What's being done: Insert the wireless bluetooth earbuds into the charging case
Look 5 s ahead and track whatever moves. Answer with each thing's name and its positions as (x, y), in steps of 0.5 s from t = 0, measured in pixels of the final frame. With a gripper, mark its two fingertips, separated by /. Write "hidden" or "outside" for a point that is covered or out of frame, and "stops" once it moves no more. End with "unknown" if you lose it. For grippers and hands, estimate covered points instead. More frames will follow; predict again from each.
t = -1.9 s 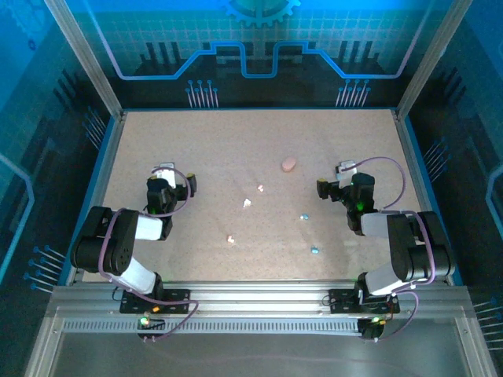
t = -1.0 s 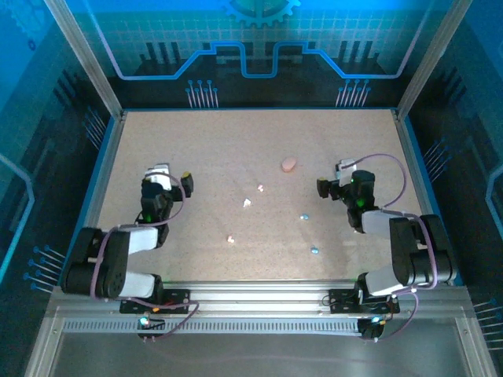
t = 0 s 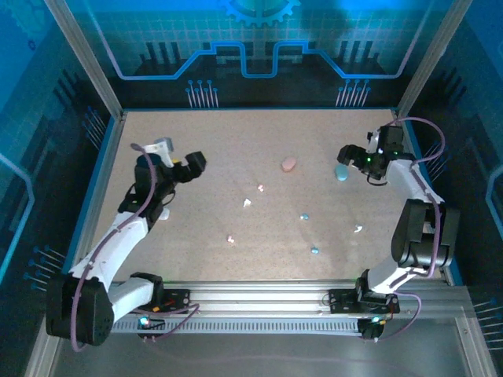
light blue earbud charging case: (341, 173) (341, 173) (341, 173) (341, 173) (341, 173) (340, 173) (315, 163) (288, 168) (282, 174) (282, 175) (276, 167)
robot's left gripper: (178, 161)/(200, 154) (221, 176)/(244, 175) (222, 175)/(244, 174) (221, 175)/(243, 174) (220, 176)/(243, 174) (221, 175)/(243, 173) (229, 162)/(248, 159) (248, 160)/(262, 159) (270, 169)/(282, 170) (273, 170)/(284, 171) (278, 169)/(282, 170)
robot's right gripper: (342, 157)/(363, 167) (339, 161)/(357, 169) (332, 168)/(350, 170) (332, 174)/(347, 173) (334, 175)/(345, 174) (334, 175)/(343, 175) (312, 154)/(321, 152) (281, 178)/(288, 168) (278, 181)/(284, 170) stops

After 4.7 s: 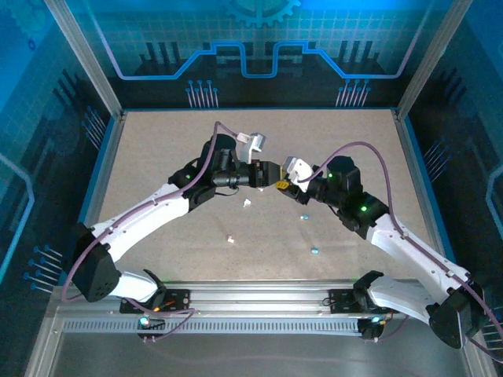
light blue earbud charging case: (281, 174) (273, 163) (269, 160) (259, 154) (268, 195) (271, 211) (271, 218) (271, 225) stops
robot's left gripper: (277, 171)/(284, 172) (268, 160)/(271, 159) (264, 157)/(267, 155) (251, 149)/(253, 148) (267, 187)/(271, 188) (271, 226)/(275, 227) (272, 222)/(278, 225) (264, 218)/(276, 225) (228, 187)/(245, 189) (209, 179)/(227, 179) (208, 180)/(226, 180)
robot's right gripper: (278, 180)/(283, 168) (280, 179)/(292, 160) (283, 174)/(295, 155) (286, 144)/(299, 136) (309, 165)/(324, 168) (309, 192)/(324, 195) (308, 199)/(323, 203) (307, 202)/(321, 206) (275, 222)/(286, 210) (264, 222)/(276, 208) (263, 231)/(275, 216)

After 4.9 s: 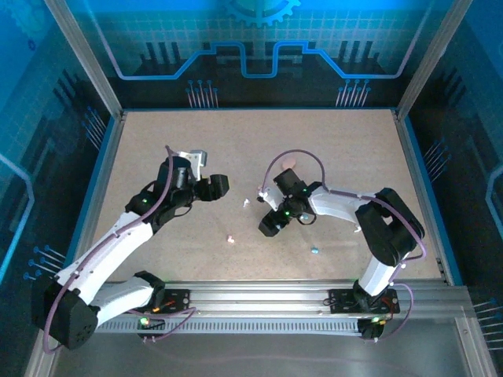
light blue earbud charging case: (272, 225) (270, 225) (266, 228) (267, 219) (270, 198) (272, 181) (270, 175) (270, 168) (270, 167) (267, 170) (264, 173)
robot's left gripper: (208, 180)/(226, 180) (207, 180)/(226, 180) (208, 180)/(226, 180) (213, 182)/(230, 182) (245, 178)/(258, 177) (263, 179)/(269, 179) (265, 172)/(267, 171) (265, 166)/(267, 164) (264, 165)/(266, 163) (252, 170)/(259, 182) (257, 168)/(262, 185)
robot's right gripper: (263, 229)/(275, 215) (264, 236)/(274, 223) (267, 240)/(274, 228) (266, 236)/(271, 227) (271, 195)/(277, 185) (267, 189)/(272, 180) (271, 184)/(281, 166) (271, 178)/(278, 163) (271, 174)/(275, 163) (270, 176)/(271, 165) (269, 180)/(268, 169)

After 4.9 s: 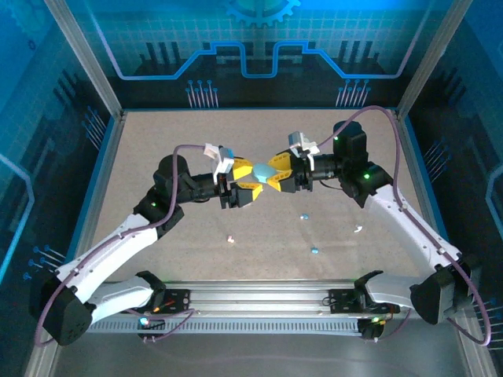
robot's left gripper: (256, 168)/(261, 185) (259, 171)/(263, 187) (261, 174)/(264, 185) (262, 176)/(264, 186) (260, 179)/(263, 189) (260, 182)/(263, 191) (262, 180)/(264, 189) (262, 180)/(264, 190) (263, 177)/(268, 194) (264, 174)/(269, 192) (266, 178)/(269, 189)
robot's right gripper: (269, 179)/(268, 168) (269, 180)/(268, 170) (267, 182)/(266, 171) (267, 182)/(267, 168) (267, 176)/(269, 162) (269, 163)/(275, 147) (270, 172)/(273, 153) (267, 168)/(268, 161) stops

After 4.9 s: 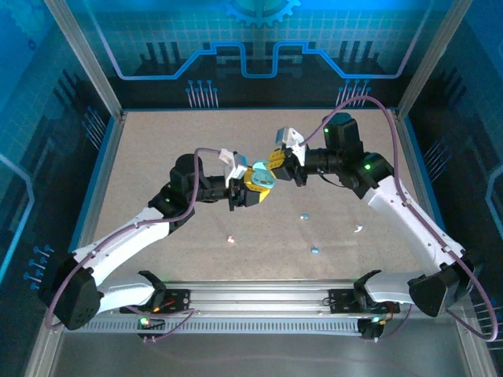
light blue earbud charging case: (263, 176) (261, 177) (257, 174) (251, 170) stops
robot's left gripper: (266, 178)/(269, 189) (264, 181)/(267, 190) (259, 177)/(264, 186) (255, 171)/(259, 181) stops
robot's right gripper: (266, 167)/(267, 163) (269, 166)/(275, 151) (316, 178)/(328, 182) (305, 224)/(317, 230) (308, 236)/(322, 241) (301, 218)/(313, 223) (296, 214)/(306, 218) (294, 208)/(304, 211) (296, 207)/(305, 208) (295, 210)/(303, 210) (296, 212)/(303, 212)

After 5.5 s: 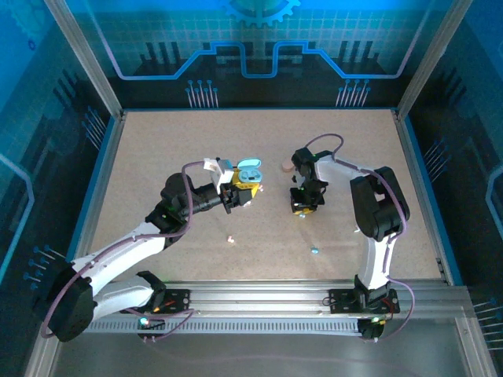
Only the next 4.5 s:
light blue earbud: (302, 215) (293, 202) (285, 188) (277, 176) (271, 175) (268, 175) (262, 175) stops
robot's left gripper: (252, 174)/(257, 183) (252, 173)/(257, 182) (242, 170)/(248, 178) (244, 171)/(250, 179) (252, 176)/(257, 185) (256, 177)/(260, 186) stops
robot's right gripper: (297, 212)/(303, 212) (297, 212)/(301, 212) (280, 178)/(282, 179) (275, 170)/(276, 173) (269, 169)/(270, 171) (266, 168)/(267, 170) (261, 171)/(263, 172) stops

